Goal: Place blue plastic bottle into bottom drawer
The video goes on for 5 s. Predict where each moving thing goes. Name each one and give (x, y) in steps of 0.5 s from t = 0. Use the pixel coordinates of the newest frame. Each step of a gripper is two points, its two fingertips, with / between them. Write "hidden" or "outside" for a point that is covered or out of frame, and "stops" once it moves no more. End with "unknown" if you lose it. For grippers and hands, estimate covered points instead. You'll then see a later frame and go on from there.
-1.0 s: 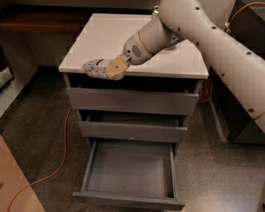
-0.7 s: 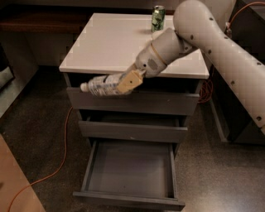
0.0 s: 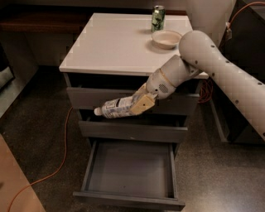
plastic water bottle: (119, 107) (124, 119) (125, 125) (126, 128) (130, 135) (132, 141) (134, 148) (135, 154) (135, 158) (134, 161) (132, 164)
robot gripper: (131, 111)/(129, 103) (134, 124)/(131, 115) (133, 130)/(131, 122) (134, 133)/(132, 125) (137, 140)/(135, 132) (138, 146)/(136, 139) (140, 153)/(137, 145) (140, 159)/(138, 152) (140, 164)/(138, 157) (139, 166)/(137, 159) (137, 170)/(135, 163)

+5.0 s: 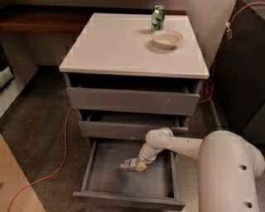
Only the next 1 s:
plastic water bottle: (132, 164) (131, 169) (128, 174)
robot gripper: (137, 170)/(135, 163) (136, 175)/(134, 167) (137, 180)/(135, 169)

